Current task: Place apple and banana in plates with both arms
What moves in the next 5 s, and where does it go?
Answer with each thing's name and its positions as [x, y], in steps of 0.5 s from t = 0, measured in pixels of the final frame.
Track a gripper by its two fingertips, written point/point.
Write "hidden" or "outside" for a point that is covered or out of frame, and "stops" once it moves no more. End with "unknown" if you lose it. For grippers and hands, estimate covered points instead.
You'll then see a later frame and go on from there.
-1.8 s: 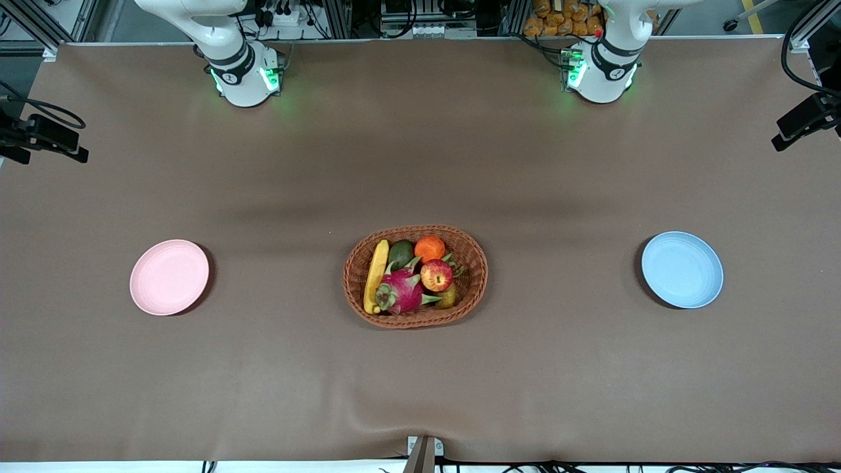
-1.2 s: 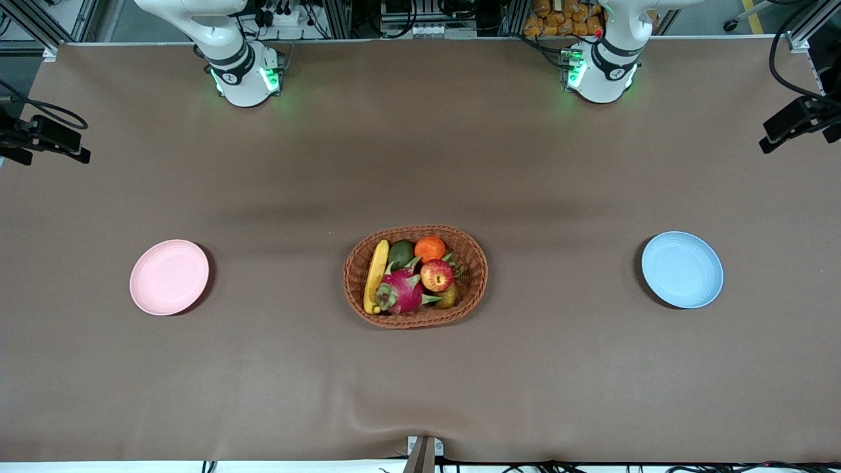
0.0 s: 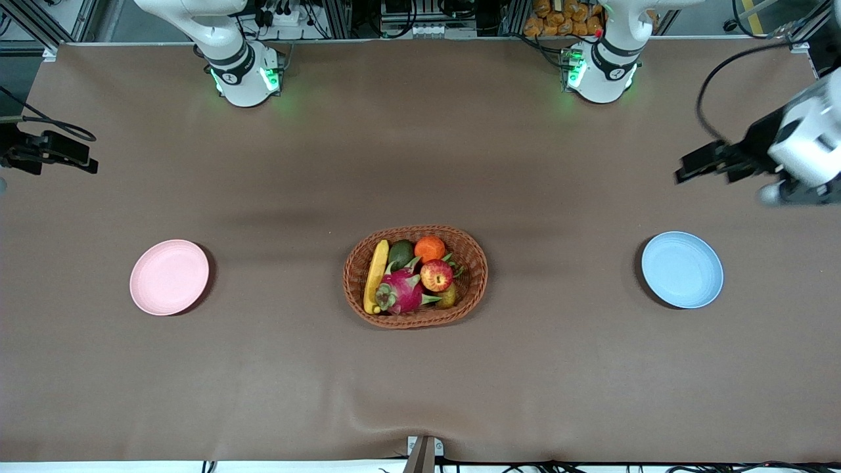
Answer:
red apple: [436, 275] [436, 275] [436, 275] [436, 275] [436, 275] [436, 275] [436, 275] [444, 277] [530, 270] [622, 248] [678, 253]
robot's left gripper: [677, 180]/[723, 179] [531, 245]/[572, 241] [463, 268]/[503, 269] [431, 279]/[468, 282] [417, 273]/[453, 277] [420, 274]/[456, 279] [421, 274]/[453, 279] [428, 278]/[456, 283] [520, 263]/[555, 265] [610, 246]/[644, 248] [665, 254]/[697, 254]
robot's right gripper: [43, 170]/[95, 168] [51, 176]/[102, 174] [51, 176]/[102, 174] [51, 176]/[102, 174] [51, 176]/[102, 174] [51, 176]/[102, 175] [131, 227]/[175, 226] [136, 228]/[180, 228] [155, 233]/[198, 233] [222, 267]/[261, 274] [275, 304]/[310, 318]

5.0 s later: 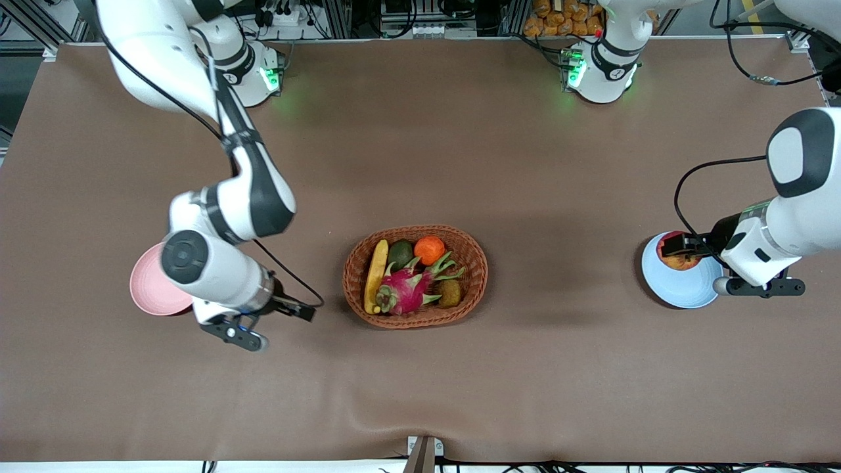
red apple: [679, 252] [665, 259] [659, 258] [650, 254] [640, 250] [632, 246] [646, 249] [660, 252] [674, 256] [687, 262] [691, 263]
yellow banana: [376, 276] [376, 276] [376, 276] [378, 275] [380, 274] [382, 274] [381, 276] [380, 279] [368, 280] [342, 279] [265, 274]
robot's left gripper: [665, 252]/[697, 253] [650, 262]/[680, 262] [645, 261]/[675, 260] [642, 254]/[671, 253] [630, 250]/[659, 250] [618, 247]/[648, 248] [612, 245]/[642, 248] [631, 248]/[661, 249] [658, 260]/[687, 261] [677, 267]/[706, 269] [684, 270]/[722, 274]
robot's right gripper: [271, 300]/[306, 314] [318, 310]/[346, 331] [356, 298]/[379, 325] [368, 292]/[388, 321] [377, 298]/[388, 315] [379, 304]/[384, 313] [380, 305]/[384, 312] [382, 307]/[387, 313] [376, 298]/[382, 304] [360, 294]/[367, 299] [242, 314]/[249, 319]

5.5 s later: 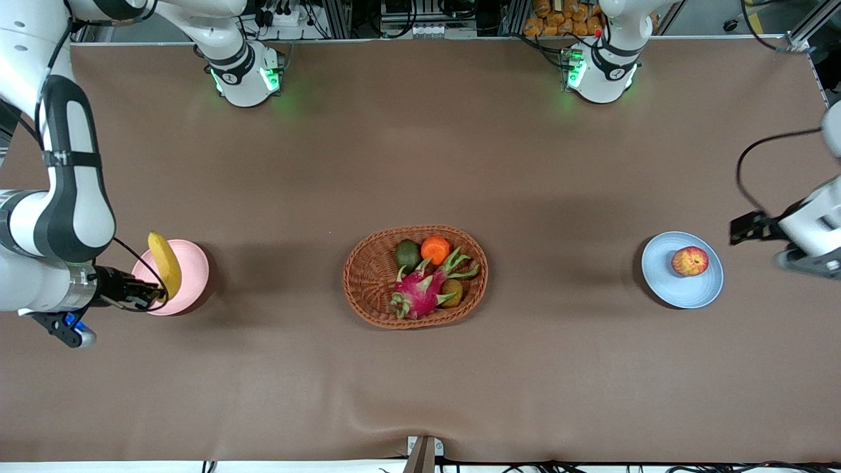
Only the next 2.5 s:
robot's left gripper: [732, 243]/[784, 252] [766, 204]/[825, 213] [778, 178]/[834, 169] [768, 180]/[821, 168] [768, 165]/[824, 154] [732, 161]/[789, 153]
robot's right gripper: [156, 289]/[163, 294] [166, 276]/[175, 282] [136, 274]/[168, 288] [93, 242]/[135, 245] [107, 212]/[155, 202] [62, 161]/[113, 158]

